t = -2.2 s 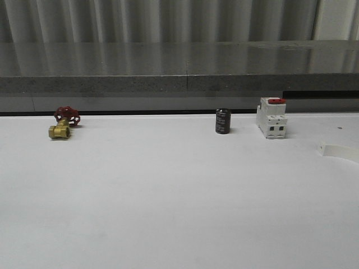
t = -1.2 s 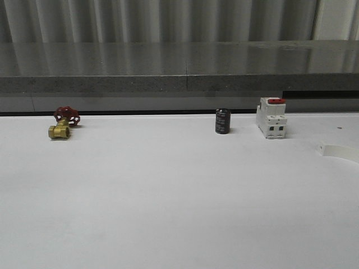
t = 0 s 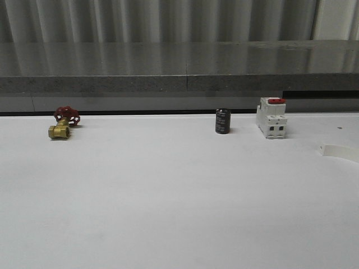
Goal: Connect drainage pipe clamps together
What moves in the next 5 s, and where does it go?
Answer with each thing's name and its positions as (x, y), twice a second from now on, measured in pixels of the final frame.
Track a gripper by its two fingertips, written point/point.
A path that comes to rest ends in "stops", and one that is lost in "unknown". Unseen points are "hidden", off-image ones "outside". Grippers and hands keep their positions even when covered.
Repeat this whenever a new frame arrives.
white half-ring pipe clamp: hidden hidden hidden hidden hidden hidden hidden hidden (15, 109) (83, 135) (136, 156)
robot's left gripper: outside outside outside outside outside outside outside outside outside (61, 149)/(71, 148) (117, 163)/(126, 162)

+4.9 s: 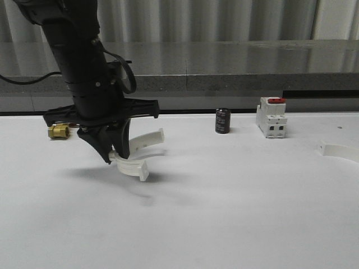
white half-ring pipe clamp: (135, 155) (140, 163) (143, 170) stops
robot's left gripper: (113, 161)/(123, 160) (119, 169)/(128, 169) (109, 170)/(143, 168) (96, 116)/(133, 116) outside/(33, 38) outside outside outside outside stops

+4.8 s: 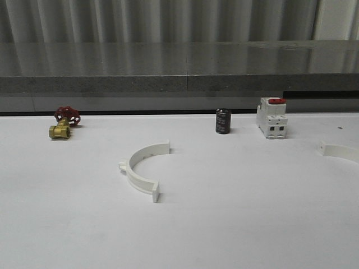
white half-ring pipe clamp: (340, 152) (340, 152) (340, 152) (340, 152) (340, 152) (340, 152) (340, 151) (339, 150) (306, 145) (256, 142) (223, 150)
robot's right gripper: outside outside outside outside outside outside outside outside (314, 146)/(329, 148) (277, 145)/(291, 147) (237, 154)/(250, 155)

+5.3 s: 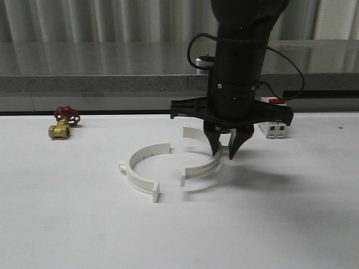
white half-ring pipe clamp: (204, 155) (195, 161) (187, 168) (184, 169) stops
robot's right gripper: (222, 157)/(235, 158) (215, 167)/(228, 168) (209, 171)/(222, 173) (205, 171)/(217, 173) (194, 169)/(222, 174) (190, 148)/(222, 154) (252, 51)/(289, 54) outside outside outside outside

